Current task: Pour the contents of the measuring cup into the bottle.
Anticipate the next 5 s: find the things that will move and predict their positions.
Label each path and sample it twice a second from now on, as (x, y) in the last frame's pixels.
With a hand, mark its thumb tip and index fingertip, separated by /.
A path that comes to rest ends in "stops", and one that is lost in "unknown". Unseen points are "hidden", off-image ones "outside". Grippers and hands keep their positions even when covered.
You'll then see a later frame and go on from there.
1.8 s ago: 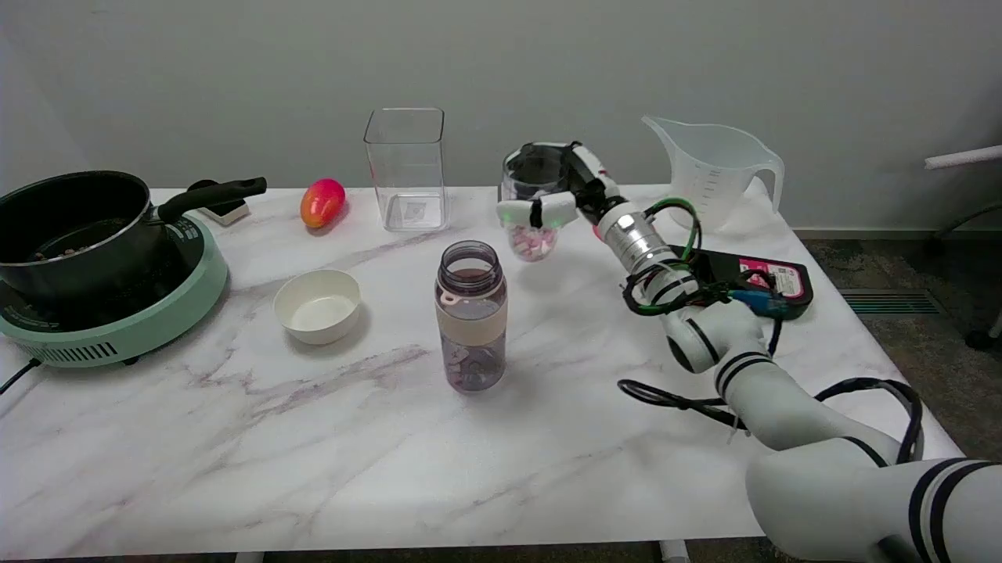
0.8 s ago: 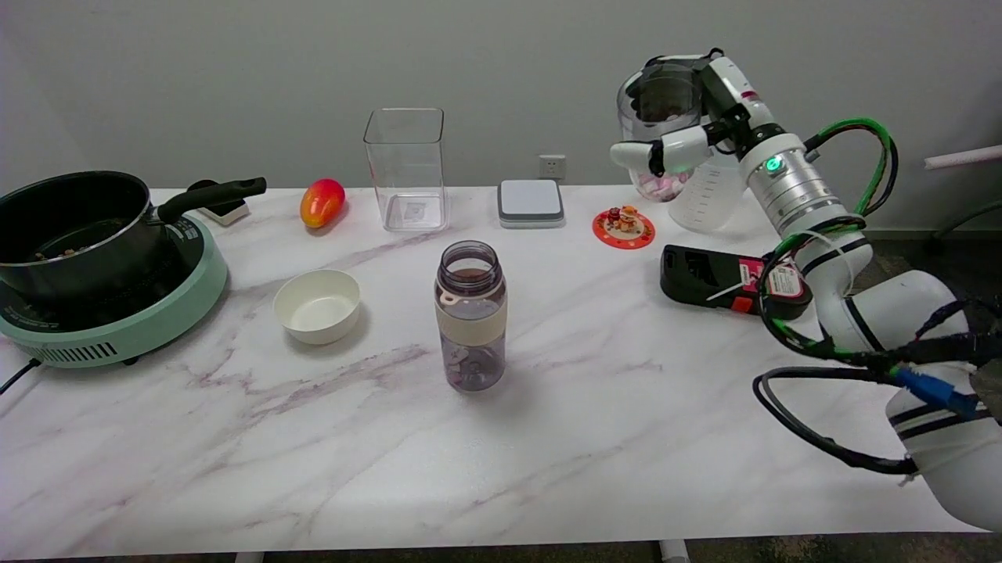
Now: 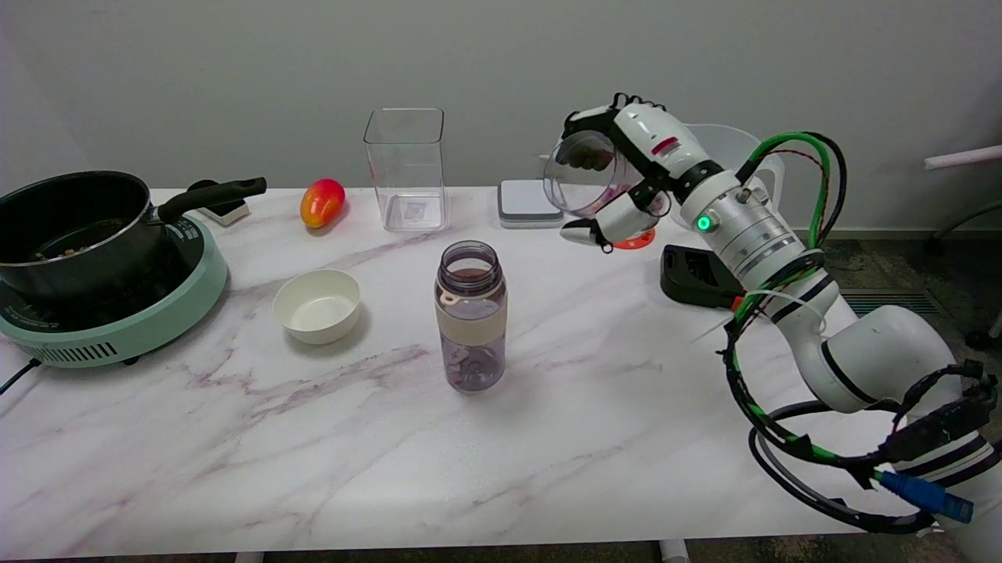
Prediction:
clear measuring cup: (600, 175) (576, 188) (554, 195) (536, 177) (521, 177) (518, 192) (518, 197) (519, 195) stops
small pink and white pieces: (623, 194) (604, 198) (585, 198) (568, 180) (556, 180) stops
five-fingered robot hand: (562, 231)/(559, 156) (549, 243)/(533, 165) (535, 248)/(508, 168) (515, 232)/(490, 152) (501, 233)/(474, 156) (501, 250)/(470, 177) (503, 255)/(468, 183) (505, 253)/(469, 181) (508, 249)/(471, 178) stops

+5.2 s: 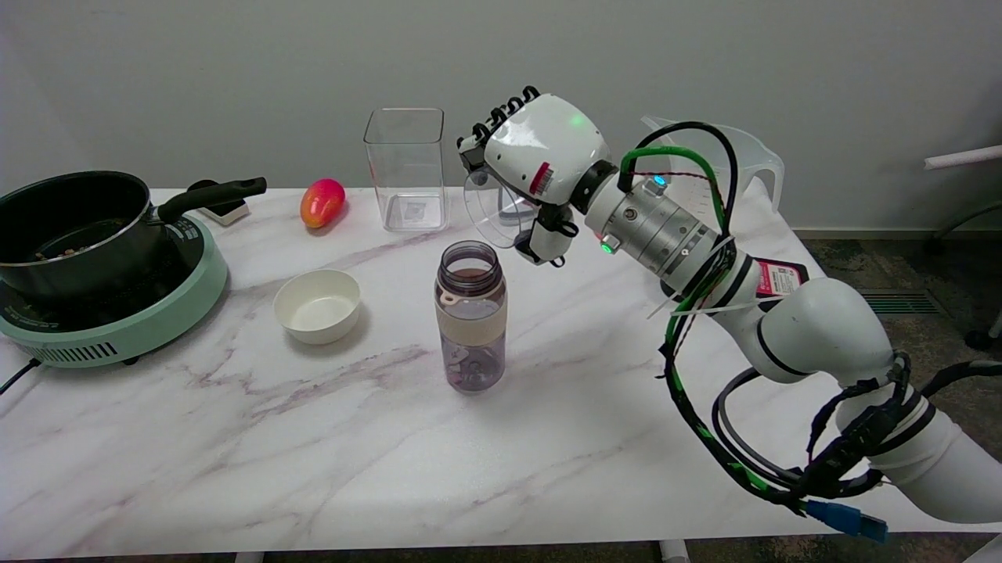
clear measuring cup: (524, 191) (524, 188) (526, 186) (527, 185) (528, 183) (528, 181) (529, 179) (529, 177) stops
small pink and white pieces: (553, 186) (549, 186) (540, 194) (530, 203) (520, 211) (502, 273) (483, 335) (475, 362) stops

